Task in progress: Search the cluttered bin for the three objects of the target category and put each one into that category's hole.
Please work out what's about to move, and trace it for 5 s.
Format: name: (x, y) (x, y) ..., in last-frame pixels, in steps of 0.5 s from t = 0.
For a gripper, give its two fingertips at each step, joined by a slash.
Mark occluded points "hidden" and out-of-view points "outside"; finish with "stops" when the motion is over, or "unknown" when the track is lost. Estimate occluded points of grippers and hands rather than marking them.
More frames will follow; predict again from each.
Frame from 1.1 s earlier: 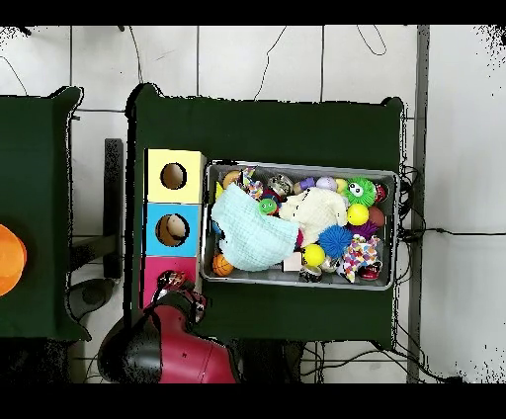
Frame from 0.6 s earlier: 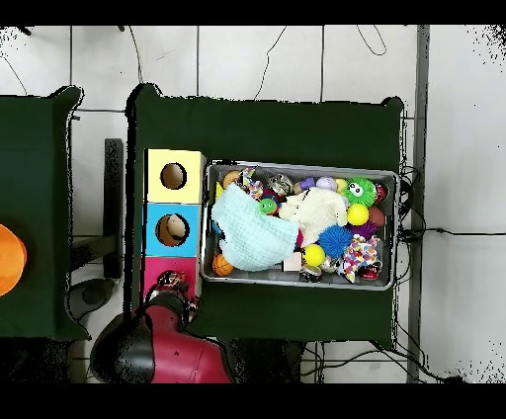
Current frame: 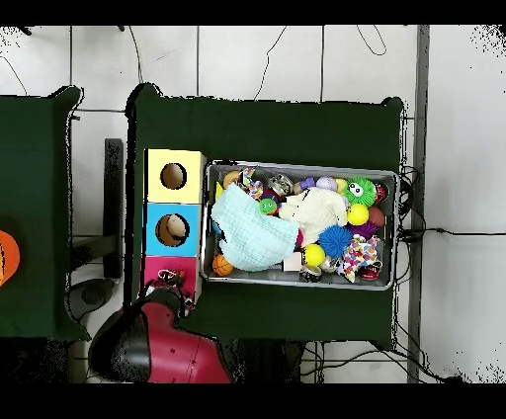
orange plastic bowl: (0, 258) (2, 256) (5, 261) (6, 262) (6, 262) (6, 262) (1, 258) (0, 261) (1, 262) (4, 255) (7, 249)
gripper: (183, 276)/(183, 276) (180, 276)/(180, 276) (180, 274)/(180, 274) (178, 274)/(178, 274) (180, 280)/(180, 280) (178, 279)/(178, 279) (179, 278)/(179, 278) (169, 286)/(169, 286) (167, 296)/(167, 296) (177, 300)/(177, 300) (189, 288)/(189, 288)

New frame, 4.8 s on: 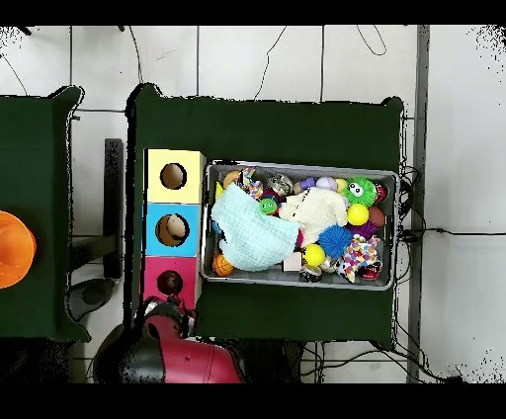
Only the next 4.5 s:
orange plastic bowl: (7, 249) (7, 249) (7, 249) (8, 252) (9, 259) (9, 259) (9, 259) (10, 257) (8, 252) (1, 246)
gripper: (180, 298)/(180, 298) (198, 282)/(198, 282) (223, 267)/(223, 267) (247, 258)/(260, 263) (256, 254)/(273, 260) (258, 247)/(275, 250) (265, 242)/(282, 242) (281, 240)/(298, 238) (284, 235)/(300, 232) (265, 232)/(280, 226)

